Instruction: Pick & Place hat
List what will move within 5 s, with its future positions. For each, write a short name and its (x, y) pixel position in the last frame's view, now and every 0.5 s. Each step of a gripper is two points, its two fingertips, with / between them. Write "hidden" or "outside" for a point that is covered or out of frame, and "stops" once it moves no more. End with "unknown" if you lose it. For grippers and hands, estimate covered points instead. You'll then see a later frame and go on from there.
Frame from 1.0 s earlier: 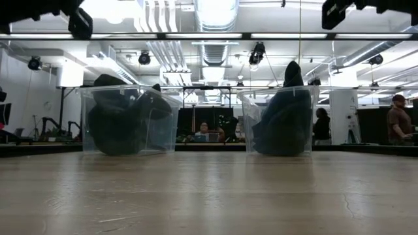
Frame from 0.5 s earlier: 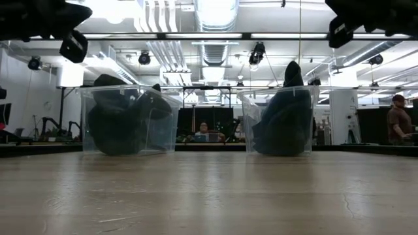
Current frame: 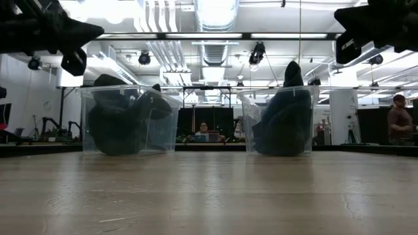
robot's left gripper: (102, 35)/(102, 35) (89, 26)/(89, 26) (85, 32)/(85, 32) stops
robot's right gripper: (337, 13)/(336, 13) outside (363, 22)/(363, 22) (365, 25)/(365, 25) stops

